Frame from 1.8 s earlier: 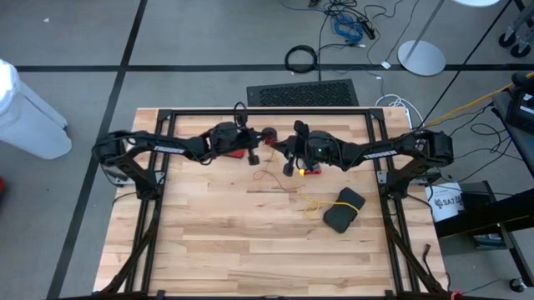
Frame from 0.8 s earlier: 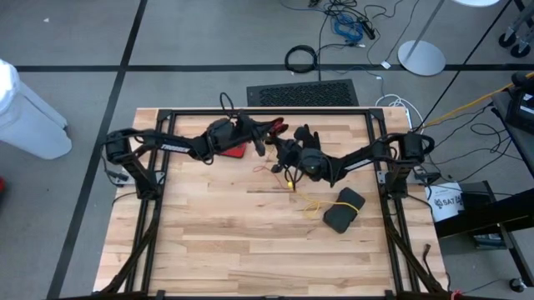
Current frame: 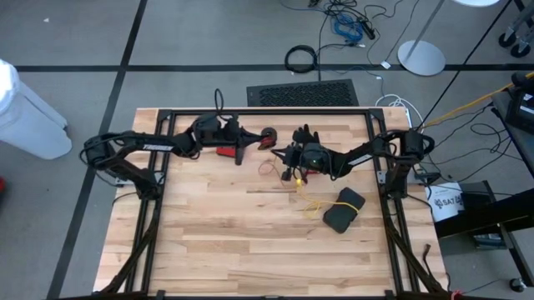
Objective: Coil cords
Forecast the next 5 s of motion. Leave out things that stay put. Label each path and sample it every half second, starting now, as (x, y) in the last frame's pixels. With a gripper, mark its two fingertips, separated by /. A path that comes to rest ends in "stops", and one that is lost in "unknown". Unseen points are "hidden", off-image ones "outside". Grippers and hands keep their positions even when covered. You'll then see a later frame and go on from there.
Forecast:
red wire spool: (267, 141) (264, 143) (261, 146) (259, 144) (258, 146) (254, 151) (253, 157) (258, 154) (263, 144) (268, 138) (271, 131)
thin red wire: (272, 169) (273, 169) (274, 170) (274, 168) (275, 167) (276, 168) (279, 169) (281, 170) stops
robot's left gripper: (262, 137)/(262, 138) (260, 137)/(260, 137) (257, 139)/(257, 139) (254, 136)/(254, 136) (254, 136)/(254, 136) (250, 144)/(250, 144) (250, 154)/(250, 154) (259, 149)/(259, 150) (261, 138)/(262, 138) (266, 136)/(266, 136) (267, 126)/(267, 126)
robot's right gripper: (273, 150)/(273, 150) (272, 159)/(272, 159) (274, 166)/(274, 166) (275, 168)/(275, 168) (275, 169)/(275, 169) (278, 164)/(278, 164) (277, 156)/(277, 156) (276, 151)/(276, 151) (273, 149)/(273, 149) (266, 145)/(266, 145) (264, 142)/(264, 142)

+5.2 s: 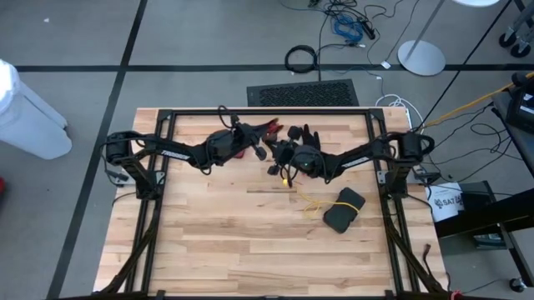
red wire spool: (273, 127) (274, 136) (269, 141) (265, 147) (262, 150) stops
thin red wire: (283, 165) (284, 166) (283, 166) (282, 167) (277, 172) (270, 179) stops
robot's left gripper: (268, 124)/(268, 125) (270, 131)/(270, 131) (264, 143)/(264, 143) (260, 144)/(260, 144) stops
robot's right gripper: (265, 141)/(265, 141) (272, 142)/(272, 142) (275, 147)/(275, 147) (279, 152)/(280, 150) (279, 162)/(279, 160) (276, 179)/(276, 176) (266, 180)/(266, 178) (264, 176)/(264, 175) (267, 176)/(267, 174) (267, 177)/(267, 176) (265, 172)/(265, 171)

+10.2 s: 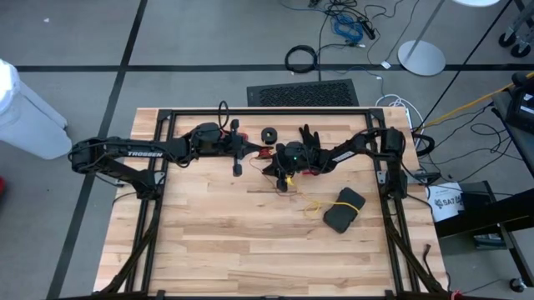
red wire spool: (264, 153) (264, 153) (264, 153) (264, 153) (264, 153) (264, 154) (263, 155) (262, 157) (260, 158) (257, 158) (255, 158)
thin red wire: (270, 178) (270, 178) (270, 178) (270, 178) (270, 177) (271, 176) (273, 176) (276, 175) (278, 173) (280, 171) (283, 169)
robot's left gripper: (261, 148)/(261, 148) (261, 148)/(261, 148) (261, 148)/(261, 148) (261, 148)/(261, 148) (261, 148)/(261, 148) (261, 148)/(261, 148) (261, 148)/(261, 148) (261, 148)/(261, 148) (257, 154)/(257, 154) (253, 154)/(253, 155) (252, 154)/(252, 154)
robot's right gripper: (263, 172)/(263, 171) (262, 175)/(262, 173) (264, 178)/(264, 174) (263, 177)/(263, 172) (263, 174)/(264, 170) (262, 174)/(262, 170) (260, 169)/(260, 165) (261, 167)/(261, 167) (266, 164)/(266, 164) (276, 155)/(276, 155) (277, 152)/(277, 152)

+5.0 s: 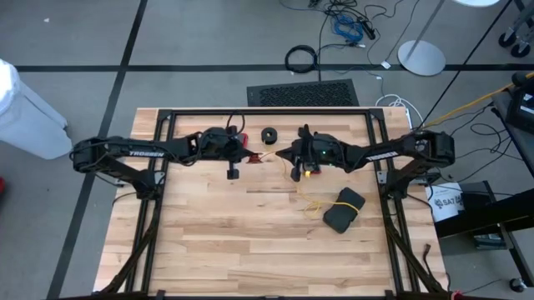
red wire spool: (255, 158) (264, 148) (273, 137) (276, 136) (271, 141) (268, 143) (268, 142) (268, 137) (272, 131) stops
robot's left gripper: (252, 154)/(252, 154) (264, 142)/(264, 143) (272, 133)/(272, 133) (275, 131)/(275, 131) (266, 137)/(266, 137) (262, 141)/(262, 142) (257, 141)/(257, 141) (266, 135)/(266, 136) (271, 126)/(271, 126) stops
robot's right gripper: (277, 152)/(277, 152) (274, 152)/(274, 152) (269, 150)/(269, 150) (273, 147)/(273, 147) (280, 141)/(281, 140) (281, 141)/(281, 141) (280, 141)/(280, 141) (274, 141)/(274, 141) (268, 137)/(268, 137) (270, 134)/(270, 134) (272, 139)/(273, 138)

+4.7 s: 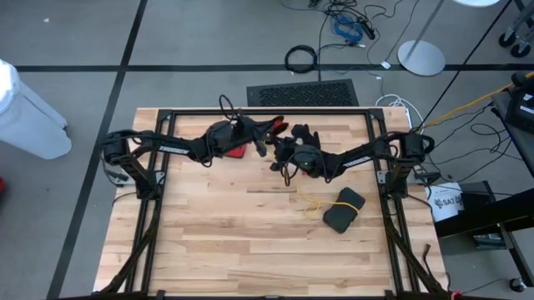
red wire spool: (279, 126) (272, 132) (269, 134) (267, 137) (259, 145) (257, 152) (258, 154) (259, 156) (260, 154) (263, 151) (261, 150)
robot's left gripper: (273, 122)/(273, 122) (267, 126)/(267, 127) (265, 126)/(265, 127) (263, 131)/(263, 132) (255, 141)/(255, 141) (257, 149)/(257, 150) (258, 151)/(258, 151) (259, 153)/(259, 153) (261, 152)/(261, 152) (264, 147)/(264, 147) (261, 146)/(261, 146)
robot's right gripper: (271, 135)/(271, 135) (274, 139)/(274, 138) (275, 141)/(276, 141) (281, 142)/(282, 142) (274, 150)/(275, 150) (277, 151)/(277, 150) (274, 164)/(274, 163) (268, 164)/(269, 161) (271, 161)/(271, 161) (269, 160)/(269, 160) (267, 158)/(267, 158)

